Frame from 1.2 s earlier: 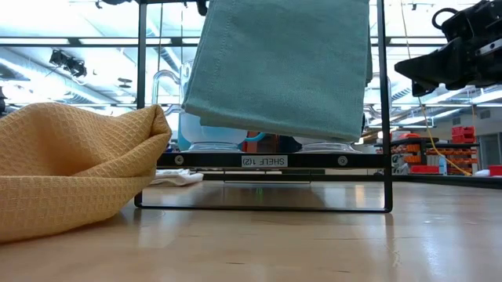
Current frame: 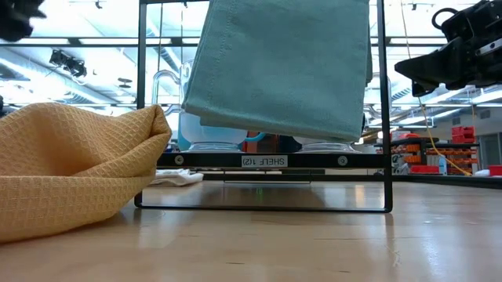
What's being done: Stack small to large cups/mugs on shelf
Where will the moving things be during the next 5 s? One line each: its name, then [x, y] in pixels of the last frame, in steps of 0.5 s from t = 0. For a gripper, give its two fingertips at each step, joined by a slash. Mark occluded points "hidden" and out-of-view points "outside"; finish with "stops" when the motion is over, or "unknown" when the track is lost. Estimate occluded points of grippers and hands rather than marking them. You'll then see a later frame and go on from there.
robot's left gripper: outside outside [132, 17]/[131, 15] [134, 59]/[133, 58] [134, 57]/[133, 56] [133, 35]/[132, 34] [135, 46]/[134, 44] [135, 80]/[134, 80] [135, 88]/[134, 87] stops

